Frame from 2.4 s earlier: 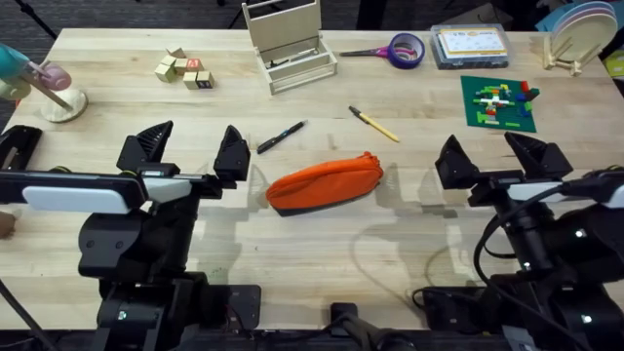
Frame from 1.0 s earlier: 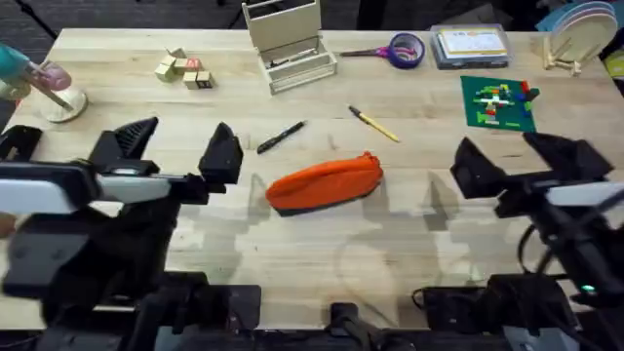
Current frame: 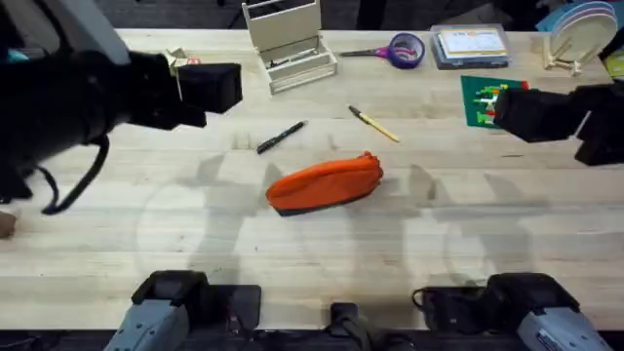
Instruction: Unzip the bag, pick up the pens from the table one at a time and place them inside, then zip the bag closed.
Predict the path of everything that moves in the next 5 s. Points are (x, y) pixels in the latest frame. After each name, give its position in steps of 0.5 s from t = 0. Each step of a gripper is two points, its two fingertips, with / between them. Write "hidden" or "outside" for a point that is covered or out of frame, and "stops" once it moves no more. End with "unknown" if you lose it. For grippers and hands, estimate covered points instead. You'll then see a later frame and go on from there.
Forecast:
robot's left gripper: (157, 60)/(225, 69) (178, 85)/(238, 110) (223, 125)/(255, 180) (238, 127)/(254, 194) (245, 130)/(259, 197) (262, 144)/(268, 198) (277, 156)/(275, 201) (286, 166)/(284, 207) (287, 182)/(287, 191) stops
robot's right gripper: (504, 92)/(574, 90) (502, 93)/(570, 90) (502, 93)/(570, 90) (502, 93)/(570, 90) (502, 93)/(570, 90) (502, 94)/(570, 90) (502, 93)/(570, 90) (502, 93)/(570, 90) (502, 93)/(570, 90) (480, 97)/(538, 91) (420, 104)/(462, 98)

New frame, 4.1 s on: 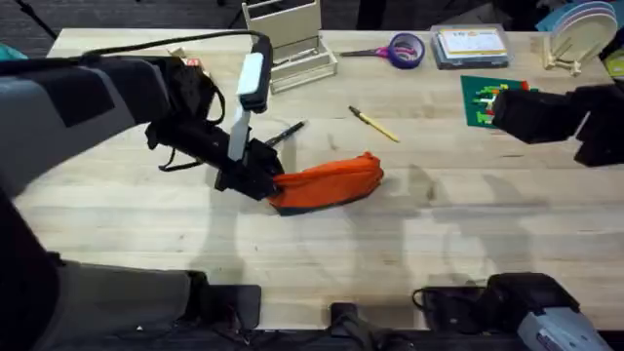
robot's right gripper: (502, 93)/(570, 90) (466, 100)/(520, 94) (409, 110)/(450, 104) (386, 135)/(424, 144) (381, 139)/(418, 143) (363, 141)/(399, 137) (360, 143)/(396, 138) (354, 148)/(390, 147) (347, 153)/(382, 149) (354, 154)/(375, 152) (368, 154)/(369, 154)

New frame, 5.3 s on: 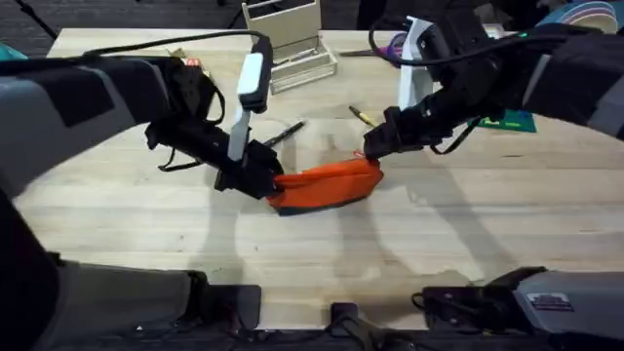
robot's left gripper: (287, 186)/(287, 186) (287, 186)/(287, 186) (287, 186)/(287, 186) (287, 186)/(287, 186) (287, 186)/(287, 186) (285, 186)/(285, 186) (286, 186)/(286, 186) (286, 186)/(286, 186) (287, 169)/(286, 205) (288, 167)/(286, 208) (283, 148)/(283, 200)
robot's right gripper: (367, 154)/(368, 154) (361, 148)/(362, 148) (349, 147)/(349, 147) (306, 147)/(306, 147) (276, 155)/(276, 155) (267, 159)/(267, 159) (269, 153)/(312, 147) (308, 134)/(352, 125) (328, 130)/(374, 113) (342, 139)/(386, 110) (355, 146)/(392, 100)

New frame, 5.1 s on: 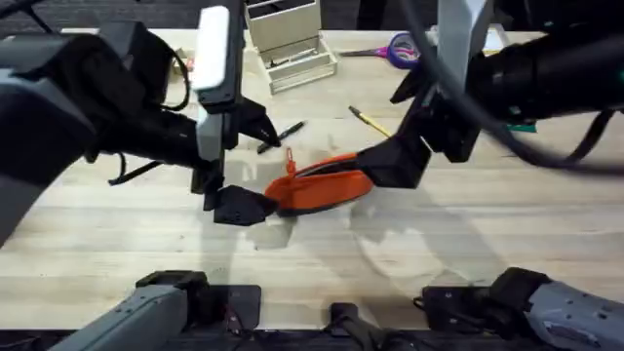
robot's right gripper: (356, 150)/(389, 98) (370, 158)/(376, 88) (372, 134)/(373, 110) (367, 130)/(367, 130) (352, 152)/(352, 152) (343, 166)/(343, 166) (333, 168)/(333, 168) (330, 175)/(330, 175) (329, 180)/(328, 171) (331, 199)/(326, 156) (331, 198)/(327, 156)

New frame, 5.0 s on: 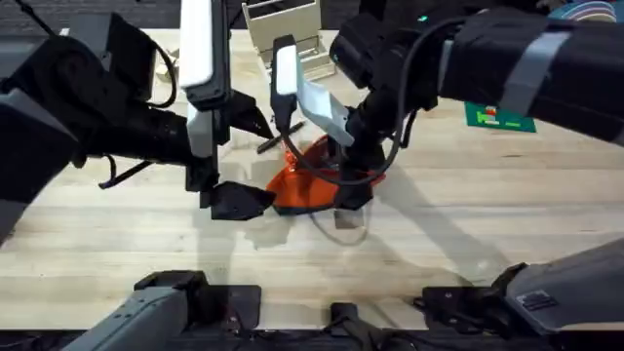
robot's left gripper: (273, 137)/(278, 191) (273, 137)/(278, 191) (273, 137)/(278, 191) (273, 137)/(278, 191) (260, 121)/(275, 170) (232, 102)/(261, 138) (241, 90)/(273, 120) (258, 109)/(286, 135) (264, 118)/(290, 143) (271, 121)/(296, 145) (271, 122)/(296, 145)
robot's right gripper: (331, 198)/(327, 156) (339, 180)/(336, 127) (343, 168)/(347, 106) (340, 155)/(360, 95) (340, 152)/(364, 93) (341, 145)/(369, 84) (362, 141)/(394, 69) stops

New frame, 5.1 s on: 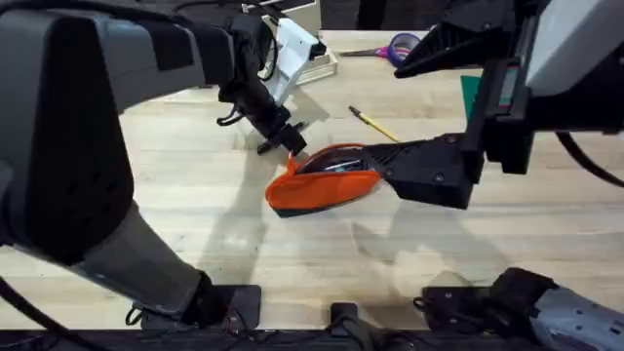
black pen: (282, 137) (282, 137) (281, 136) (272, 122) (291, 113) (322, 121) (343, 140) (343, 156) (338, 165) (335, 171) (334, 172)
robot's left gripper: (271, 122)/(296, 145) (280, 129)/(288, 137) (286, 133)/(286, 133) (277, 129)/(277, 129) (291, 107)/(291, 107) (329, 120)/(329, 120) (351, 139)/(351, 139) (349, 160)/(349, 160) (333, 171)/(333, 171) (314, 155)/(344, 182) (312, 153)/(346, 184)
robot's right gripper: (362, 143)/(394, 71) (362, 143)/(394, 71) (362, 143)/(394, 72) (362, 143)/(394, 71) (365, 143)/(398, 69) (403, 154)/(441, 70) (419, 153)/(463, 70) stops

